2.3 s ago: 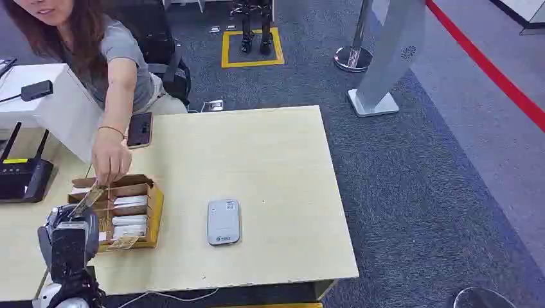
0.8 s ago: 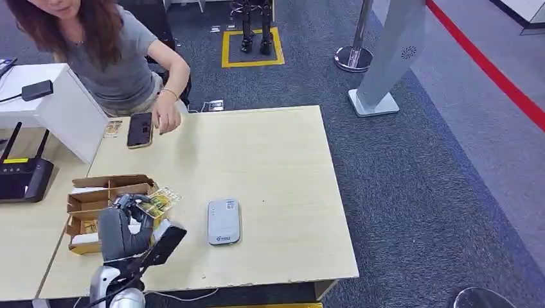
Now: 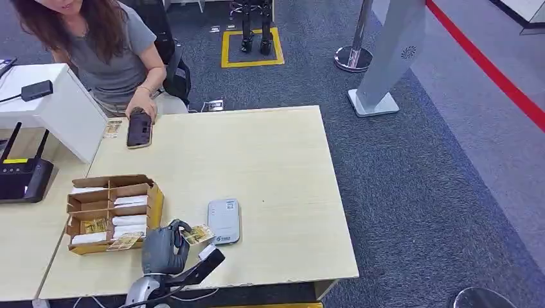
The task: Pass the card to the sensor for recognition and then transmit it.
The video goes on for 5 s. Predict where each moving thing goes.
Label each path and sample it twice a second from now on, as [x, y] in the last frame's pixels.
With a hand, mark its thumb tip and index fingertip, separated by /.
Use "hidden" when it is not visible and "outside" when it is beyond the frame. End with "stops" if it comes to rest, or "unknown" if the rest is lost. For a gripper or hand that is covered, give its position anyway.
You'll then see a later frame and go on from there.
yellow printed card: [197, 235] [196, 232] [194, 227] [185, 221] [183, 218] [189, 218] [196, 217] [200, 215] [204, 214] [208, 216] [213, 218]
black smartphone: [140, 129] [126, 133] stops
left hand (robot): [185, 236]/[190, 229] [183, 234]/[189, 227] [181, 230]/[186, 223] [171, 227]/[177, 220] [168, 225]/[175, 218] [176, 223]/[182, 216] [183, 221]/[189, 214] [187, 218]/[194, 211] [191, 217]/[197, 210] [196, 218]/[201, 212] [201, 220]/[207, 213]
hand (human) on the right: [128, 117]/[146, 118] [113, 118]/[135, 121] [126, 114]/[131, 127] [129, 115]/[132, 131] [129, 113]/[134, 131] [131, 111]/[134, 128] [130, 107]/[133, 124] [126, 107]/[129, 124] [125, 103]/[128, 120] [125, 101]/[127, 117] [122, 105]/[125, 121]

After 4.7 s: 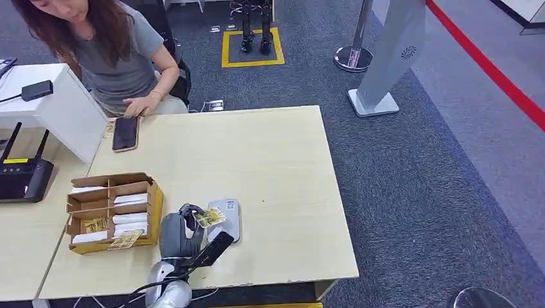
yellow printed card: [209, 218] [215, 218] [218, 222] [213, 224] [206, 213] [161, 189] [97, 164] [68, 147] [46, 132] [60, 116] [137, 124]
left hand (robot): [198, 220]/[204, 213] [204, 220]/[209, 214] [206, 222]/[212, 216] [205, 223]/[213, 216] [200, 211]/[206, 202] [154, 188]/[160, 177] [88, 163]/[93, 153] [55, 146]/[61, 135] [36, 133]/[41, 123] [41, 130]/[25, 121] [48, 136]/[6, 130]
hand (human) on the right: [123, 101]/[125, 117] [121, 107]/[125, 123] [119, 107]/[122, 123] [119, 106]/[123, 122] [122, 107]/[126, 123] [124, 104]/[128, 120] [110, 108]/[115, 125] [89, 122]/[106, 143] [67, 122]/[63, 132] [70, 113]/[71, 119] [136, 117]/[142, 123]

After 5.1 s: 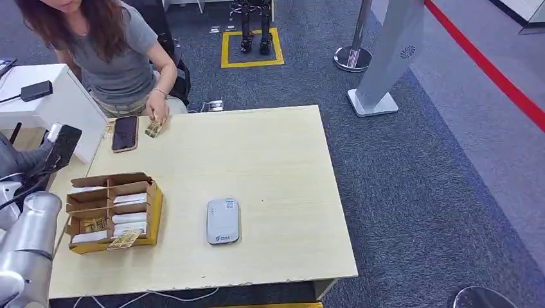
left hand (robot): [49, 138]/[2, 133] [51, 162]/[1, 150] [33, 185]/[1, 191] [35, 212]/[11, 214] [61, 231]/[28, 213] [87, 251]/[46, 213] [102, 254]/[63, 212] [113, 254]/[78, 212] [118, 254]/[85, 209] [122, 250]/[90, 208] [125, 251]/[96, 208]
hand (human) on the right: [152, 118]/[158, 124] [128, 123]/[134, 134] [128, 118]/[133, 132] [129, 111]/[132, 127] [127, 109]/[130, 129] [125, 108]/[127, 131] [128, 110]/[133, 133] [134, 115]/[139, 134] [132, 117]/[140, 134] [126, 117]/[132, 135] [130, 110]/[131, 126]

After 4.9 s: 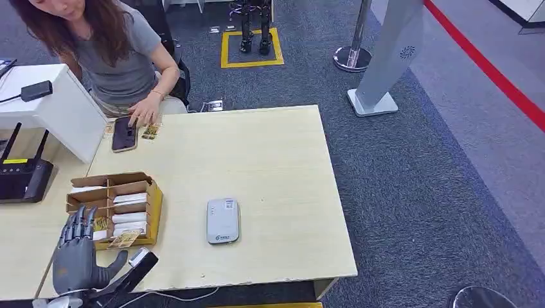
yellow printed card: [125, 240] [125, 240] [125, 240] [125, 239] [120, 233] [118, 232] [118, 213] [86, 151] [70, 125] [110, 125] [151, 125]
left hand (robot): [124, 252]/[95, 208] [128, 250]/[100, 207] [129, 248]/[102, 206] [126, 246]/[102, 207] [116, 238]/[113, 230] [115, 237]/[113, 231] [115, 221]/[114, 215] [83, 158]/[84, 152] [62, 133]/[63, 124] [78, 144]/[70, 119] [95, 155]/[77, 115]
hand (human) on the right: [129, 110]/[129, 127] [133, 112]/[133, 125] [129, 113]/[129, 129] [125, 119]/[130, 137] [129, 117]/[135, 135] [125, 117]/[131, 136] [130, 113]/[132, 125] [117, 110]/[119, 131] [72, 109]/[70, 118] [111, 112]/[112, 120] [150, 115]/[154, 122]

